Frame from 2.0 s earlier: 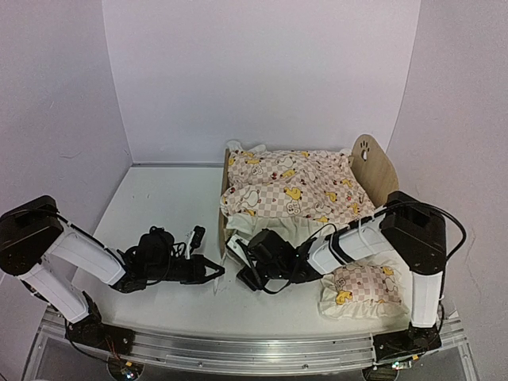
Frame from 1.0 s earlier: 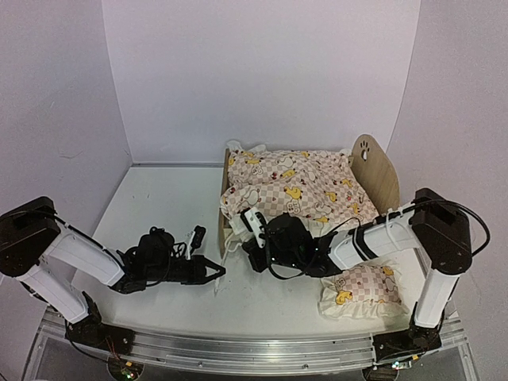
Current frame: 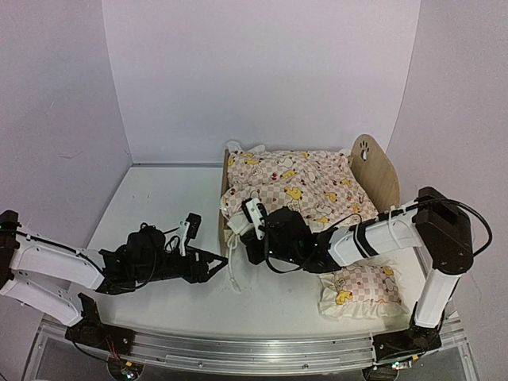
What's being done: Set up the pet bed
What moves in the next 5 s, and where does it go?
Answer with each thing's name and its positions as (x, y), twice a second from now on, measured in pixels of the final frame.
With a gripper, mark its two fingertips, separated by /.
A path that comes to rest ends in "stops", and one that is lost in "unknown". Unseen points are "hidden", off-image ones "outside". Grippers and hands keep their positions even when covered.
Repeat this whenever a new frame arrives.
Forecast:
robot's left gripper: (214, 257)/(226, 261) (230, 237)/(233, 238) (230, 234)/(235, 237) (231, 231)/(232, 232) (225, 228)/(225, 228) (225, 229)/(225, 229) (225, 231)/(225, 231) (205, 231)/(220, 234) (205, 239)/(212, 232) (216, 237)/(219, 230) (214, 237)/(214, 236)
robot's right gripper: (242, 238)/(243, 238) (243, 238)/(244, 238) (242, 238)/(243, 238) (241, 237)/(242, 237) (232, 232)/(233, 232) (235, 229)/(235, 229) (223, 233)/(223, 233) (218, 235)/(218, 235) (218, 236)/(218, 235) (218, 237)/(218, 236) (221, 239)/(227, 234)

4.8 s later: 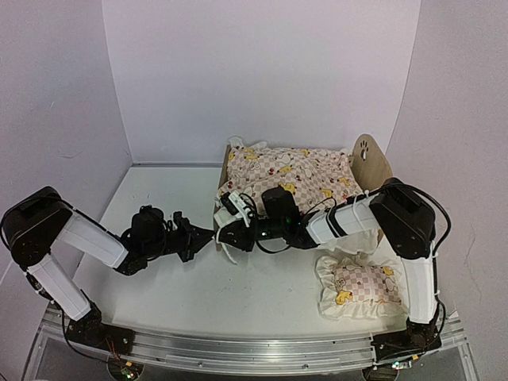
robot's left gripper: (214, 235)/(214, 234) (215, 236)/(215, 235) (215, 234)/(215, 233) (211, 204)/(211, 203) (199, 183)/(199, 182) (169, 245)/(181, 237) (201, 231)/(218, 229) (220, 229)/(228, 228) (214, 227)/(215, 227) (211, 235)/(211, 235) (211, 240)/(211, 240)
robot's right gripper: (217, 237)/(219, 234) (224, 250)/(235, 244) (215, 251)/(224, 247) (223, 251)/(224, 251) (229, 242)/(229, 242) (239, 272)/(253, 265) (303, 232)/(328, 227) (315, 238)/(339, 236) (341, 231)/(341, 231) (347, 228)/(360, 228) (320, 164)/(334, 163)

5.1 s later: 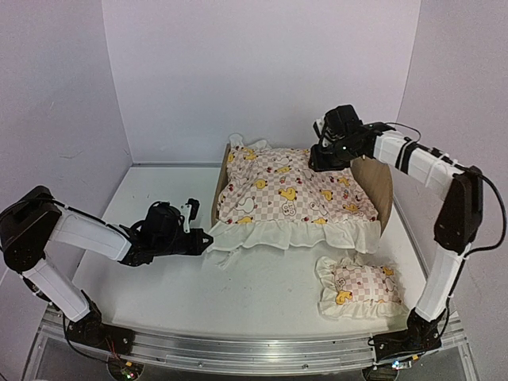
small ruffled pink checkered pillow: (363, 287) (363, 287) (363, 287) (363, 287) (363, 287) (363, 286) (360, 275) (336, 245) (290, 221) (256, 210) (257, 207)
robot's left gripper: (211, 240)/(211, 240) (207, 242)/(214, 242) (193, 228)/(207, 230) (184, 216)/(200, 223) (293, 267)/(298, 305) (339, 289)/(337, 321) (330, 282)/(330, 283) (274, 202)/(274, 203) (247, 182)/(247, 182) (241, 198)/(241, 197) (239, 203)/(239, 202)
robot's right gripper: (310, 165)/(322, 165) (327, 191)/(347, 187) (339, 255)/(374, 260) (343, 262)/(372, 281) (360, 186)/(396, 195) (383, 182)/(416, 187) (385, 183)/(417, 188) (357, 167)/(387, 170) (294, 176)/(323, 186) (259, 186)/(269, 221) (257, 200)/(258, 207)

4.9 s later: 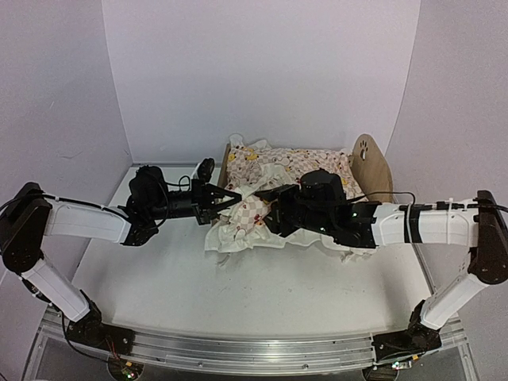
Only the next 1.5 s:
small ruffled pink checkered pillow: (256, 207) (262, 206) (345, 135) (349, 164)
robot's left gripper: (241, 199)/(241, 198) (235, 205)/(231, 199) (220, 202)/(221, 200) (217, 207)/(219, 205)
robot's right gripper: (258, 193)/(260, 212) (272, 198)/(273, 201) (348, 134)/(350, 134) (349, 173)/(351, 173)

